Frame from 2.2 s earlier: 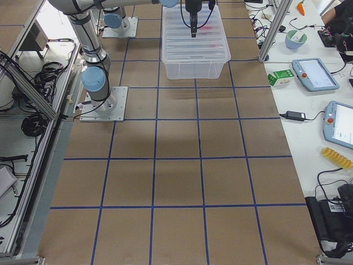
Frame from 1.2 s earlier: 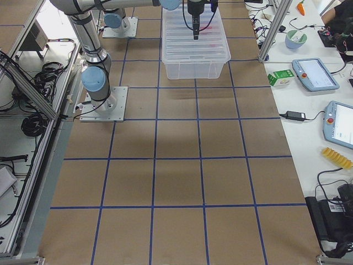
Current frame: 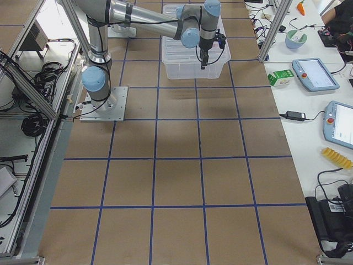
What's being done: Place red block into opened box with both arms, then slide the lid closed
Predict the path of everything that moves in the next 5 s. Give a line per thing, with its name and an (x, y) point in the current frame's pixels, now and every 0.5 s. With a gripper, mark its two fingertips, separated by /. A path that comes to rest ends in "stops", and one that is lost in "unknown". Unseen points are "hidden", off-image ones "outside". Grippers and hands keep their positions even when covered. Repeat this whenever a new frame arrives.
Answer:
clear plastic box lid: (195, 33) (195, 38) (196, 44) (196, 50) (197, 51) stops
robot's left gripper: outside outside (191, 2)/(195, 6) (191, 8)/(195, 13) (190, 12)/(194, 16) (192, 13)/(193, 15) outside (196, 0)/(196, 2) (191, 14)/(192, 16) (188, 22)/(188, 25) (184, 28)/(184, 30)
robot's right gripper: (201, 58)/(202, 69) (204, 64)/(205, 74) (207, 75)/(209, 85) (207, 81)/(209, 93) (207, 83)/(209, 95) (207, 85)/(209, 96) (206, 61)/(209, 73) (196, 28)/(197, 39) (192, 27)/(194, 38) (193, 28)/(194, 38) (195, 27)/(196, 38)

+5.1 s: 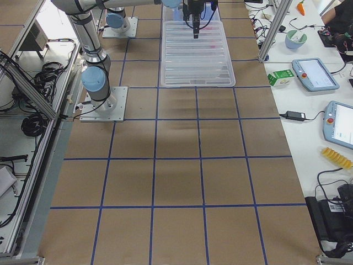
clear plastic box lid: (197, 54) (197, 54) (197, 54) (197, 54) (197, 54) (197, 54) (197, 54) (197, 54) (197, 52) (196, 45) (195, 38)
robot's left gripper: (184, 28)/(184, 31) (185, 25)/(186, 30) (189, 10)/(190, 16) outside outside outside stops
robot's right gripper: (196, 27)/(196, 38) (197, 27)/(198, 38) (197, 27)/(198, 39) (197, 28)/(198, 39) (197, 28)/(198, 40) (203, 45)/(204, 57) (201, 76)/(202, 90) (197, 88)/(198, 102) (196, 89)/(197, 102) (195, 85)/(196, 98) (194, 73)/(195, 85)

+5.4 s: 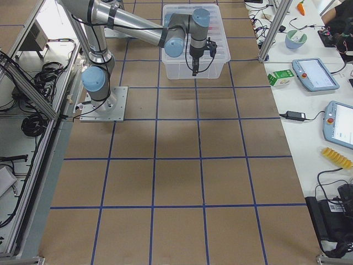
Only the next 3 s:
robot's right gripper: (194, 65)/(194, 76) (198, 58)/(199, 69) (199, 36)/(200, 47) (197, 29)/(197, 40) stops

